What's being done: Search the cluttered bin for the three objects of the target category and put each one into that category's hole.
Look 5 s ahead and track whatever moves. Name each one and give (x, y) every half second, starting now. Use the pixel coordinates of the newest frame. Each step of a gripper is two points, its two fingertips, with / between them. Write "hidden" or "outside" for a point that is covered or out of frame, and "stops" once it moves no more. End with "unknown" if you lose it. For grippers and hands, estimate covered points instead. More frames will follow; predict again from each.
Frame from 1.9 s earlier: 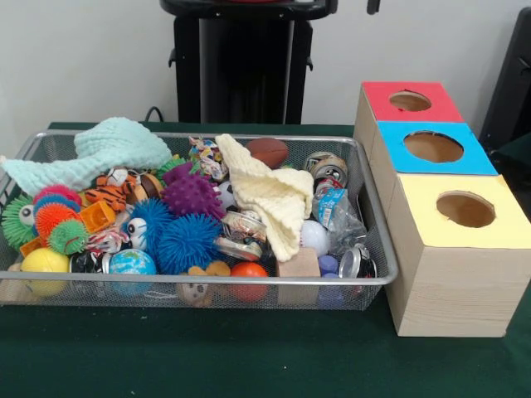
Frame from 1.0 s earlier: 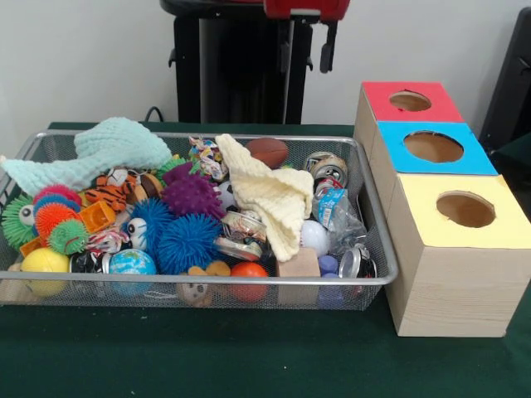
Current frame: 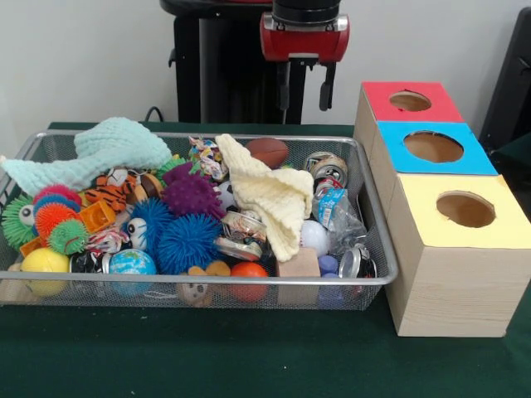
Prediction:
crushed gold and silver can: (241, 235) (241, 235) (241, 235) (241, 235) (241, 235) (241, 235) (241, 235) (241, 235) (241, 238) (245, 250) (245, 253)
orange ball: (249, 282) (249, 282) (249, 282) (249, 282) (249, 282) (249, 282) (249, 282) (249, 282) (249, 282) (252, 282) (265, 282)
gripper: (314, 108)/(284, 108) (305, 117)/(273, 117) (295, 129)/(262, 129) (289, 142)/(257, 142) (285, 154)/(254, 155) (266, 168)/(236, 169) (251, 186)/(220, 186) (241, 202)/(209, 203) (227, 220)/(195, 220) (219, 235)/(187, 235) (212, 249)/(180, 249)

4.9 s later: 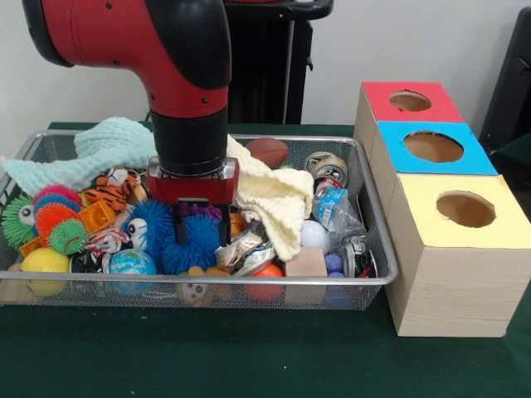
crushed gold and silver can: (245, 253) (244, 254) (244, 256) (248, 260) (253, 264) stops
blue spiky ball: (192, 246) (191, 248) (193, 248) (197, 250) (203, 252) (204, 253) (204, 254) stops
orange ball: (265, 282) (265, 282) (266, 282) (272, 282) (281, 281) (283, 279) (283, 278) (282, 276) stops
wooden cube: (305, 275) (305, 275) (307, 275) (312, 275) (321, 274) stops
gripper: (215, 245)/(183, 245) (209, 254)/(177, 254) (208, 257)/(176, 257) (207, 268)/(174, 268) (219, 276)/(186, 277) (217, 283)/(184, 284) (218, 286)/(185, 286) (218, 288)/(185, 288) stops

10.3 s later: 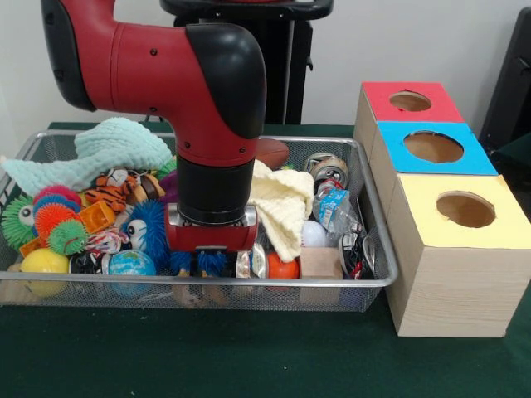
small brown plush bear: (200, 293) (200, 292) (200, 292) (197, 282) (198, 267) (200, 268) (200, 274) stops
blue spiky ball: (204, 256) (204, 255) (204, 255) (206, 251) (208, 246) (206, 246) stops
gripper: (218, 293)/(198, 293) (216, 292)/(216, 292) (216, 292)/(216, 292) (213, 285)/(213, 285) (212, 253)/(212, 253) (219, 233)/(219, 233) (228, 221)/(228, 221) (255, 210)/(255, 210) (253, 214)/(253, 214) (229, 226)/(229, 226) (216, 229)/(216, 229)

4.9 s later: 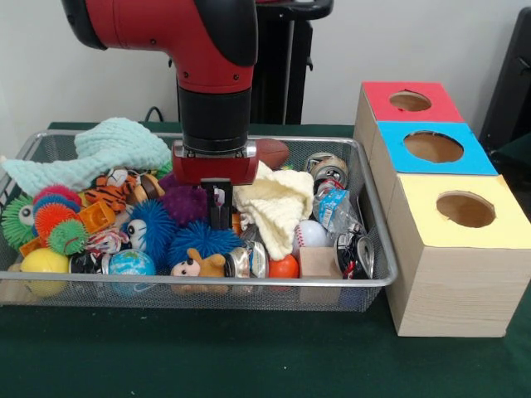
gripper: (216, 229)/(216, 229) (215, 229)/(215, 229) (216, 231)/(216, 231) (215, 228)/(215, 228) (201, 236)/(201, 236) (191, 248)/(191, 248) (196, 255)/(174, 246) (193, 255)/(168, 243) (192, 251)/(166, 239) (205, 245)/(177, 234) (217, 251)/(189, 239)

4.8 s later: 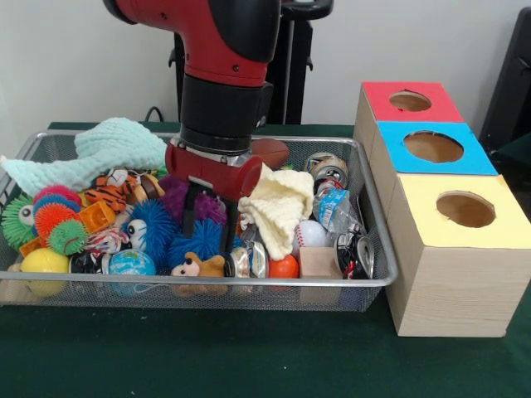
small brown plush bear: (199, 275) (199, 276) (192, 280) (187, 283) (185, 285) (185, 286) (185, 288) (185, 288) (189, 279) (207, 241) (254, 171)
gripper: (215, 247)/(186, 236) (218, 257)/(190, 246) (200, 272)/(174, 260) (185, 283)/(160, 270) (182, 288)/(157, 275) (184, 294)/(158, 281) (182, 296)/(161, 285) (174, 293)/(170, 291) (177, 286)/(172, 284) (189, 246)/(184, 244) (241, 169)/(236, 168)

